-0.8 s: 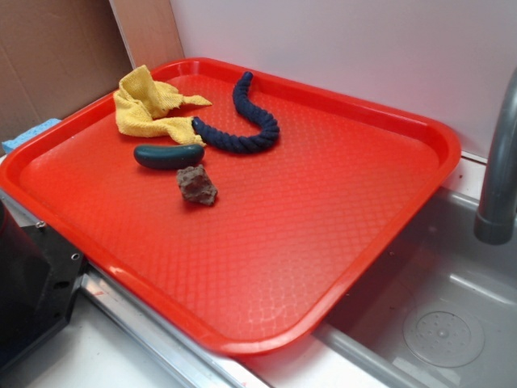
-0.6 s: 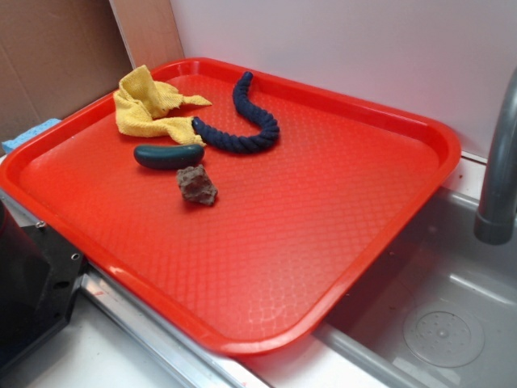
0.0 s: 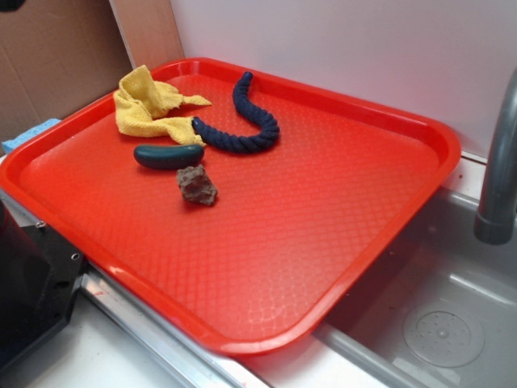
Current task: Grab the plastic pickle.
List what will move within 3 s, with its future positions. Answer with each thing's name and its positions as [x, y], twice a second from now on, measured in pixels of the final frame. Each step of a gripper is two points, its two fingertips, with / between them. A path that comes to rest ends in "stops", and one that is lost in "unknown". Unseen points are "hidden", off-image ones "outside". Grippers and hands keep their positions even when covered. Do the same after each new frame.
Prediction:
dark green plastic pickle: [169, 157] [169, 157] [169, 157] [169, 157] [171, 156] [170, 150] [161, 137]
robot's right gripper: outside [65, 16]/[69, 41] [126, 65]/[130, 105] [160, 117]/[156, 154] [169, 137]/[159, 172] [172, 151]/[165, 175] [137, 103]/[143, 124]

